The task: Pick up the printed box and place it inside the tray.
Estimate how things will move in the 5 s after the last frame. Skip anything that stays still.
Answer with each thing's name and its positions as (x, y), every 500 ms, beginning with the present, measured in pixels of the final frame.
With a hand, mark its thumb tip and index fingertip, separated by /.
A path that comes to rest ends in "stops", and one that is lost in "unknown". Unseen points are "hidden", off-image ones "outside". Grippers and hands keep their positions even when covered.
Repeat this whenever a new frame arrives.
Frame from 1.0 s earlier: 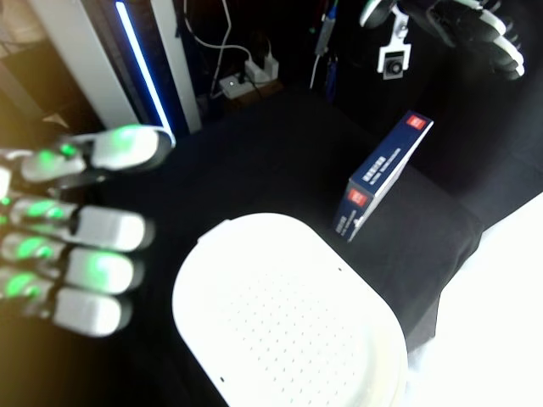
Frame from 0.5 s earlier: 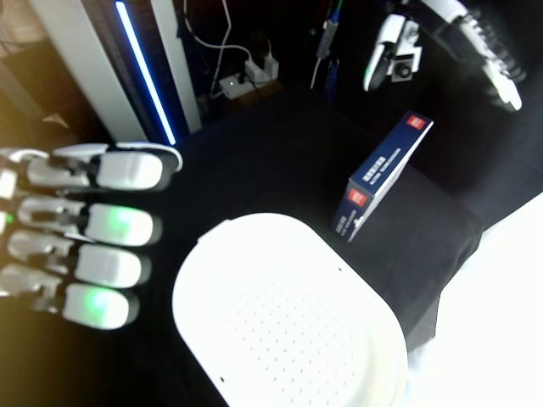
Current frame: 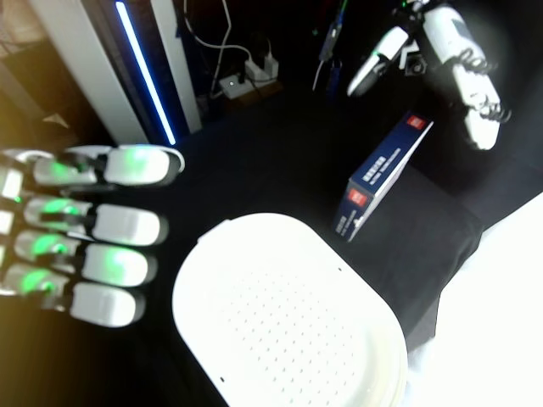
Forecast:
blue and white printed box: (383, 176) (388, 170) (392, 164) (394, 157) (382, 143) (346, 152) (329, 157) (319, 161) (309, 165) (292, 214) (275, 255)
left hand: (180, 163)/(176, 165) (180, 163)/(174, 161) (180, 163)/(172, 156) (189, 161)/(189, 152) (231, 154)/(283, 149) (250, 117)/(334, 108) (259, 120)/(336, 116) (268, 134)/(328, 138) (276, 148)/(321, 161) (258, 185)/(298, 205) (245, 216)/(281, 240)
right hand: (350, 94)/(477, 146) (365, 104)/(459, 145) (379, 113)/(441, 143) (390, 115)/(425, 139) (387, 90)/(417, 121) (366, 90)/(389, 129) (341, 83)/(391, 123) (315, 73)/(402, 111) (289, 63)/(413, 99) (314, 65)/(438, 100) (330, 68)/(453, 102)

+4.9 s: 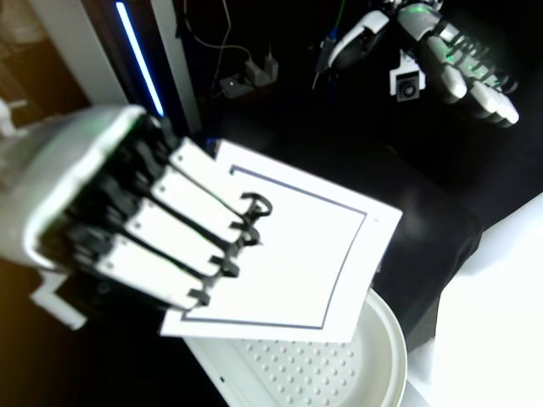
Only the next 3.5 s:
blue and white printed box: (279, 245) (264, 284) (271, 282) (292, 278) (314, 273) (305, 268) (287, 275) (273, 285)
left hand: (246, 206)/(283, 229) (243, 244)/(290, 266) (250, 237)/(339, 245) (259, 242)/(356, 242) (268, 248)/(373, 238) (268, 244)/(377, 232) (267, 223)/(373, 207) (271, 171)/(360, 149)
right hand: (330, 66)/(454, 100) (331, 74)/(450, 108) (332, 76)/(446, 111) (331, 77)/(442, 113) (330, 78)/(439, 115) (329, 79)/(437, 117) stops

